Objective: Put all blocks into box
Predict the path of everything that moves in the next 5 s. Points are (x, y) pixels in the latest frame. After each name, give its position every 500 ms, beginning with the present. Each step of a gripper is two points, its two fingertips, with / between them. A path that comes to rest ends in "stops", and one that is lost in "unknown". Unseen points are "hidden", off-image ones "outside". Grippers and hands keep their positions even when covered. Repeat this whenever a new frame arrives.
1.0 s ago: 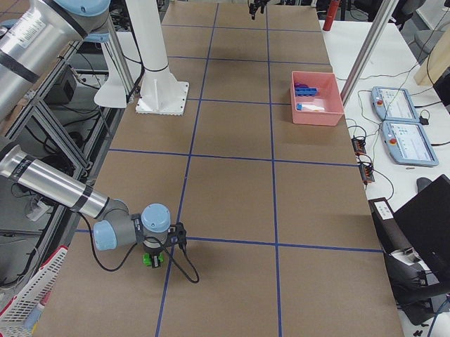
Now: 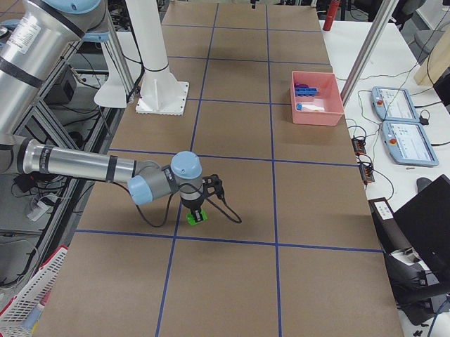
green block: (196, 217) (236, 175) (270, 135) (290, 101) (302, 85) (307, 83) (311, 83) (310, 90) (310, 97) stops
robot's left gripper: (257, 1)/(252, 9) outside outside outside stops
robot's right gripper: (194, 214)/(196, 221) (237, 170)/(240, 177) (271, 131)/(275, 137) (293, 95)/(295, 100) (304, 75)/(306, 80) (312, 76)/(313, 80) (309, 78)/(310, 82) (310, 71)/(311, 80) (310, 67)/(313, 77) (296, 105)/(301, 119) (271, 151)/(277, 170)

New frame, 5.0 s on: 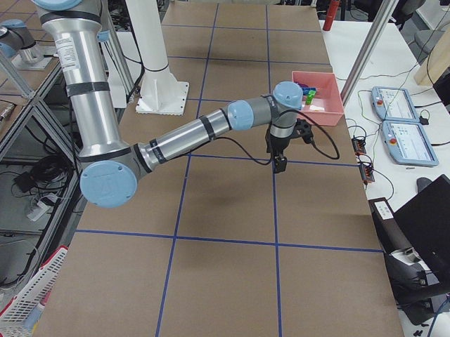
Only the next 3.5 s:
robot's right gripper: (270, 153)/(276, 171) (236, 192)/(241, 214) (224, 203)/(227, 226) stops

